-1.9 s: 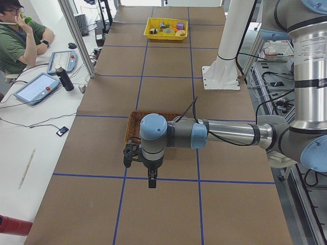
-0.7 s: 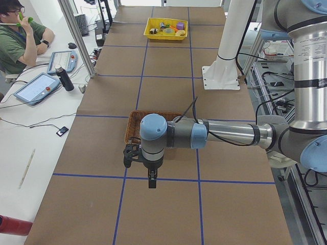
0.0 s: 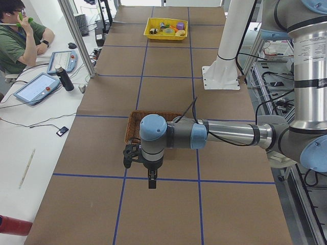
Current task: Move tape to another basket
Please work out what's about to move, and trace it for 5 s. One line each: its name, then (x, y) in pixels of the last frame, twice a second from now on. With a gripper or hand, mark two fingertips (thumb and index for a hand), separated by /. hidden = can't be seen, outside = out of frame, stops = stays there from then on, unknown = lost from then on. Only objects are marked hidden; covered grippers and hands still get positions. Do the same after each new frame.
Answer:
hand on the left: (18, 17)/(21, 15) (18, 18)/(21, 16) (17, 18)/(20, 16) (16, 18)/(19, 16) (15, 19)/(18, 15) (13, 20)/(14, 15) (10, 21)/(9, 16) (8, 21)/(7, 17) (6, 21)/(4, 18) stops
robot's left gripper: (152, 186)/(153, 167) (152, 186)/(153, 166) (153, 187)/(154, 167) (153, 185)/(154, 166) (147, 180)/(149, 161) stops
robot's right gripper: (165, 5)/(165, 1) (164, 5)/(165, 0) (164, 4)/(164, 0) (162, 5)/(162, 1) (160, 10)/(158, 6) (160, 16)/(157, 13) (162, 23)/(159, 20) (163, 29)/(158, 26) (163, 29)/(157, 27) (163, 30)/(156, 29) (164, 33)/(157, 31)

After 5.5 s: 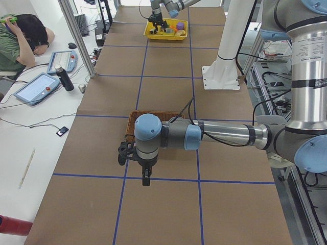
yellow tape roll: (169, 32) (169, 32) (169, 32) (169, 32) (168, 31) (167, 31) (166, 29) (161, 25) (157, 26) (154, 29) (155, 32)
hand on the left: (5, 21)/(3, 18) (4, 22)/(2, 19) (5, 23)/(3, 20) (8, 24)/(6, 20) (9, 24)/(7, 19) (10, 23)/(8, 19) (11, 22)/(8, 18) (8, 22)/(5, 17) (6, 22)/(5, 18) (4, 22)/(7, 19) (7, 24)/(11, 22)
robot's left gripper: (146, 182)/(148, 163) (146, 183)/(148, 163) (146, 183)/(148, 163) (146, 183)/(148, 163) (146, 183)/(148, 163) (146, 183)/(148, 163) (146, 182)/(148, 163) (146, 181)/(147, 162) (139, 169)/(142, 151) (129, 135)/(131, 117) (120, 119)/(123, 101)
robot's right gripper: (165, 34)/(158, 33) (166, 34)/(159, 33) (167, 34)/(160, 33) (166, 34)/(162, 34) (165, 34)/(163, 34) (165, 34)/(163, 33) (164, 29)/(162, 28) (159, 25)/(158, 24) (154, 24)/(153, 23) (154, 30)/(154, 30) (155, 34)/(155, 35)

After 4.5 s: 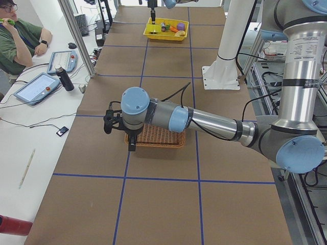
yellow tape roll: (154, 29) (155, 31) (156, 34) (157, 37) (159, 36) (161, 36) (164, 37) stops
hand on the left: (4, 22)/(6, 19) (7, 24)/(11, 22) (10, 25)/(16, 25) (12, 27)/(19, 27) (7, 26)/(13, 26) (4, 25)/(9, 26) outside outside (2, 31)/(5, 30) (11, 33)/(15, 32) (21, 34)/(24, 35)
hand on the right: (36, 48)/(34, 55) (36, 48)/(34, 55) (35, 48)/(35, 55) (35, 48)/(35, 55) (35, 48)/(35, 55) (35, 48)/(35, 55) (35, 48)/(35, 55) (35, 48)/(35, 55) (35, 48)/(35, 55) (35, 38)/(34, 39) (36, 27)/(34, 23)
robot's left gripper: (130, 139)/(131, 120) (121, 120)/(124, 102) (114, 110)/(117, 91) (118, 98)/(119, 80) (131, 81)/(127, 65) (143, 59)/(135, 45) (148, 46)/(141, 32) (151, 48)/(145, 34) (157, 50)/(151, 37) (161, 47)/(156, 34) (163, 42)/(159, 31)
robot's right gripper: (154, 30)/(154, 30) (155, 34)/(155, 34) (155, 39)/(155, 39) (157, 40)/(158, 41) (159, 39)/(159, 41) (165, 43)/(165, 44) stops

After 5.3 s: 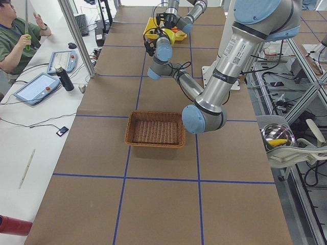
yellow tape roll: (166, 37) (166, 37) (167, 37) (167, 37) (167, 37) (166, 37) (166, 38) (152, 51) (139, 64) (132, 81) (137, 98)
hand on the left: (27, 36)/(31, 37) (29, 27)/(34, 27) (31, 21)/(36, 20) (30, 20)/(35, 19) (30, 18)/(35, 18) (34, 23)/(41, 24) (34, 21)/(40, 22) (35, 22)/(40, 21) stops
hand on the right: (36, 20)/(34, 13) (31, 14)/(29, 7) (26, 10)/(24, 3) (24, 12)/(22, 7) (22, 14)/(19, 11) (23, 13)/(18, 8) (22, 12)/(16, 8) (20, 11)/(15, 6) stops
robot's left gripper: (163, 39)/(160, 31) (163, 37)/(161, 31) (163, 36)/(161, 31) (163, 36)/(161, 32) (163, 35)/(161, 32) (162, 35)/(161, 32) (161, 36)/(159, 33) (149, 40)/(148, 37) (131, 59)/(131, 55) (130, 75)/(129, 72) (137, 100)/(137, 97)
robot's right gripper: (166, 42)/(166, 44) (166, 42)/(167, 44) (167, 41)/(167, 43) (165, 37)/(166, 43) (165, 34)/(166, 43) (166, 34)/(166, 43) (158, 31)/(158, 37) (143, 20)/(144, 22) (137, 13)/(137, 12) (139, 11)/(139, 6) (147, 7)/(145, 1)

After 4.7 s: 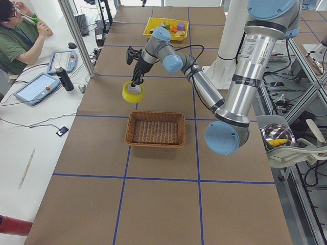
yellow tape roll: (133, 92) (140, 105) (148, 117) (151, 124) (156, 130) stops
robot's left gripper: (132, 86)/(132, 83) (143, 108)/(143, 105) (148, 115)/(148, 113) (150, 119)/(149, 117) (151, 122)/(151, 117) (146, 118)/(147, 109) (127, 126)/(131, 114) (126, 166)/(134, 150) (136, 184)/(144, 166) stops
robot's right gripper: (143, 9)/(141, 4) (151, 7)/(149, 1) (154, 8)/(152, 2) (153, 6)/(152, 1) (155, 6)/(154, 1) (155, 6)/(154, 1) (156, 3)/outside (162, 2)/outside (166, 3)/outside stops

